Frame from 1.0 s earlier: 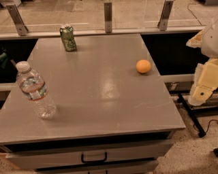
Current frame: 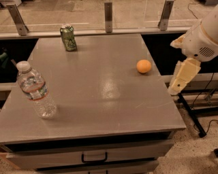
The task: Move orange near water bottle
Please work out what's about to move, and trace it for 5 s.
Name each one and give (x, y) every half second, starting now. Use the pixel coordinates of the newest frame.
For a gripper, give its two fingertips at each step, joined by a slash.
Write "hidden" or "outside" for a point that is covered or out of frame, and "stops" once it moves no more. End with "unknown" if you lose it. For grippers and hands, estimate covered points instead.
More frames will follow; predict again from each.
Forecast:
orange: (143, 66) (143, 66) (143, 66) (143, 66) (143, 66) (139, 68) (137, 69) (132, 70) (118, 73) (97, 78) (81, 83)
robot gripper with yellow fingers: (171, 92)/(171, 44) (158, 86)/(163, 46) (144, 81)/(155, 48) (139, 80)/(149, 53) (138, 73)/(143, 60) (134, 73)/(137, 62) (132, 74)/(134, 63) (127, 75)/(129, 63) (114, 79)/(115, 66) (94, 84)/(95, 70) (78, 89)/(78, 74)

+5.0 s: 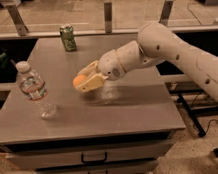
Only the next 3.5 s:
orange: (81, 83) (72, 86) (66, 90) (64, 94) (62, 100) stops
robot gripper with yellow fingers: (78, 89)/(78, 74) (69, 93)/(69, 78) (63, 97)/(63, 82) (61, 101)/(61, 83) (63, 109)/(61, 79) (70, 109)/(71, 71) (91, 90)/(95, 52) (108, 74)/(114, 35)

